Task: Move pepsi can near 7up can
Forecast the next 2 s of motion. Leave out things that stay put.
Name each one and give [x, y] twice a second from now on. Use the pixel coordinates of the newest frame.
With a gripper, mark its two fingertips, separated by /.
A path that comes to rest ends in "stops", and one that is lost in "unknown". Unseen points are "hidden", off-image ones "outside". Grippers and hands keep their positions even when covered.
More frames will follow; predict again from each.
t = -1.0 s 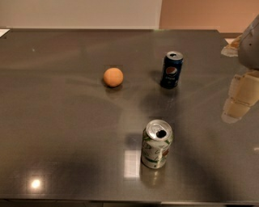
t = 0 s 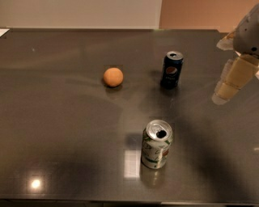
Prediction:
robot gripper: [217, 101]/[219, 45] [204, 85]/[211, 40] [190, 76]/[201, 38] [192, 87]/[201, 47] [196, 103]/[204, 64]

